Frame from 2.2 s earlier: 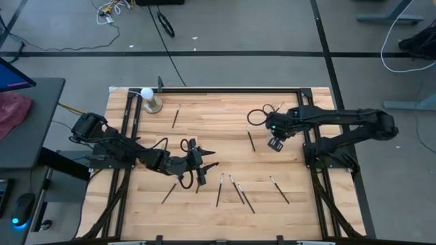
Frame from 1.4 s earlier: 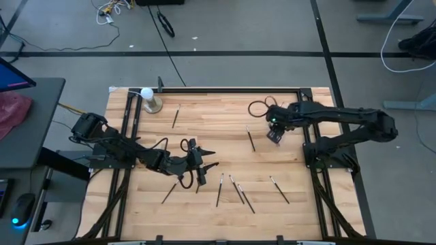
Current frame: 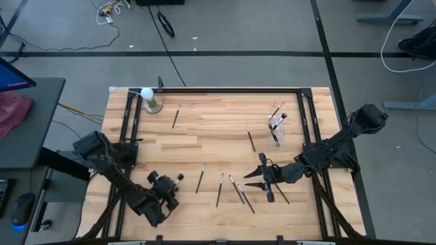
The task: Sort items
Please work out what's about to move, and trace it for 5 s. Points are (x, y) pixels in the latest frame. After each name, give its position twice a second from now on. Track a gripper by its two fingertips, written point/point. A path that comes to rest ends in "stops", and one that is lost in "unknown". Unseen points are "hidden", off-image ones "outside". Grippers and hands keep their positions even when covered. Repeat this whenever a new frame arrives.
black makeup brush with large head: (171, 191) (172, 189) (174, 189) (175, 189) (176, 189) (178, 190) (188, 190) (214, 187) (225, 184) (227, 182) (232, 181)
robot's left gripper: (173, 182)/(178, 188) (177, 183)/(179, 186) (181, 185)/(181, 185) (184, 185)/(184, 185) (180, 185)/(183, 191) (178, 188)/(178, 188) (190, 188)/(190, 188) (223, 188)/(223, 189) (231, 184)/(231, 185) (231, 182)/(231, 183) (231, 178)/(231, 184)
robot's right gripper: (245, 184)/(244, 178) (247, 188)/(246, 182) (249, 191)/(247, 185) (249, 191)/(247, 185) (249, 191)/(247, 185) (249, 191)/(248, 185) (249, 191)/(248, 184) (240, 191)/(240, 183) (237, 189)/(236, 180) (233, 187)/(232, 180) (235, 181)/(235, 180)

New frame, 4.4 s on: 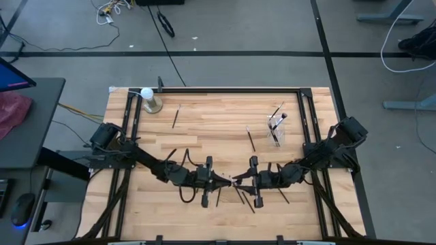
black makeup brush with large head: (225, 182) (231, 181) (260, 150) (276, 129) (278, 121) (276, 121) (274, 122) stops
robot's left gripper: (231, 183)/(231, 183) (231, 180)/(231, 183) (229, 174)/(230, 185) (229, 174)/(230, 184) (229, 174)/(230, 184) (229, 174)/(230, 184) (229, 175)/(230, 184) (226, 174)/(228, 183) (201, 177)/(204, 186) (199, 172)/(203, 179) (201, 171)/(205, 177)
robot's right gripper: (233, 187)/(232, 179) (233, 182)/(233, 182) (263, 153)/(263, 153) (284, 112)/(284, 112) (279, 113)/(279, 113) (275, 117)/(275, 117) (274, 116)/(280, 114) (263, 125)/(266, 121) (258, 179)/(257, 174) (253, 190)/(253, 187) (252, 190)/(251, 187)

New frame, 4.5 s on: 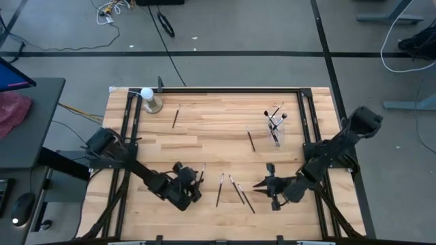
thin black makeup brush: (201, 178) (202, 180) (203, 181) (204, 183) (217, 173) (225, 167) (227, 169) (232, 169) (240, 170) stops
robot's left gripper: (199, 172)/(203, 179) (201, 171)/(205, 177) (199, 175)/(199, 176) (213, 179)/(213, 179) (233, 172)/(233, 173) (233, 167)/(233, 167) (233, 166)/(233, 167) (233, 165)/(233, 169) (228, 169)/(228, 181) (233, 170)/(234, 176) (234, 173)/(234, 173)
robot's right gripper: (253, 190)/(253, 187) (252, 190)/(251, 187) (253, 192)/(253, 189) (254, 190)/(254, 187) (240, 180)/(240, 174) (229, 175)/(229, 167) (224, 172)/(224, 168) (225, 169)/(225, 169) (237, 171)/(237, 171) stops

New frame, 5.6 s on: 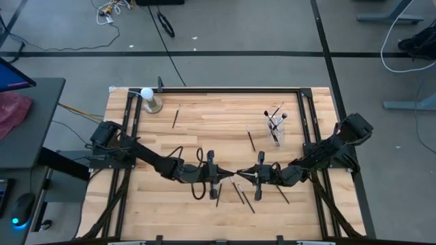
thin black makeup brush: (240, 171) (241, 171) (240, 170) (237, 171) (234, 171) (233, 172) (237, 171) (255, 163) (281, 135) (280, 123) (276, 122)
robot's right gripper: (237, 173)/(237, 171) (237, 172)/(237, 172) (237, 172)/(237, 172) (237, 172)/(237, 172) (241, 178)/(241, 170) (242, 169)/(243, 162) (240, 168)/(240, 167) (251, 164)/(251, 163) (278, 130)/(279, 130) (278, 115)/(278, 115) (272, 117)/(272, 116)

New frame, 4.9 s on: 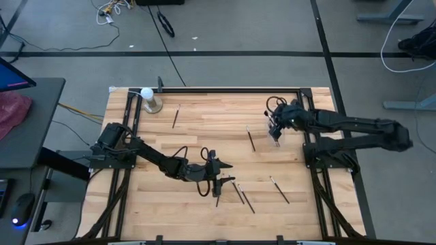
thin black makeup brush: (277, 122) (275, 124) (272, 128) stops
robot's left gripper: (233, 167)/(235, 177) (233, 167)/(235, 177) (233, 167)/(235, 177) (233, 167)/(235, 177) (233, 167)/(235, 177) (233, 167)/(235, 177) (233, 167)/(235, 177) (233, 167)/(235, 177) (233, 167)/(235, 177) (235, 168)/(236, 179) (238, 176)/(237, 187)
robot's right gripper: (272, 116)/(272, 115) (272, 119)/(273, 118) (271, 115)/(275, 111) (258, 143)/(259, 139) (268, 194)/(268, 193) (282, 192)/(283, 190) (274, 186)/(276, 179) (272, 184)/(273, 180) (272, 180)/(273, 179) (270, 182)/(270, 182) (263, 193)/(263, 192)

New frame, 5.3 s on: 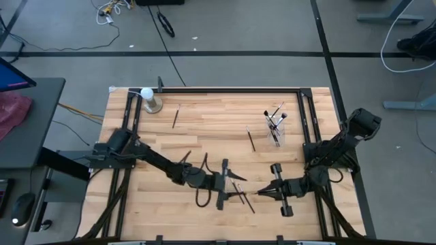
thin black makeup brush with pale tip: (267, 192) (268, 194) (268, 195) (264, 193) (260, 190) (258, 186) (271, 152) (280, 125) (275, 127) stops
robot's left gripper: (247, 181)/(246, 193) (256, 192)/(255, 205) (256, 196)/(256, 201) (256, 199)/(256, 199) (255, 186)/(255, 186) (255, 184)/(255, 184) (249, 178)/(249, 187) (246, 176)/(246, 185) stops
robot's right gripper: (259, 195)/(259, 194) (259, 198)/(259, 197) (259, 198)/(259, 197) (257, 199)/(257, 197) (256, 190)/(255, 180) (251, 188)/(251, 187) (267, 150)/(267, 149) (280, 118)/(281, 117) (274, 121)/(274, 121) (272, 126)/(272, 125) (271, 126)/(275, 122)

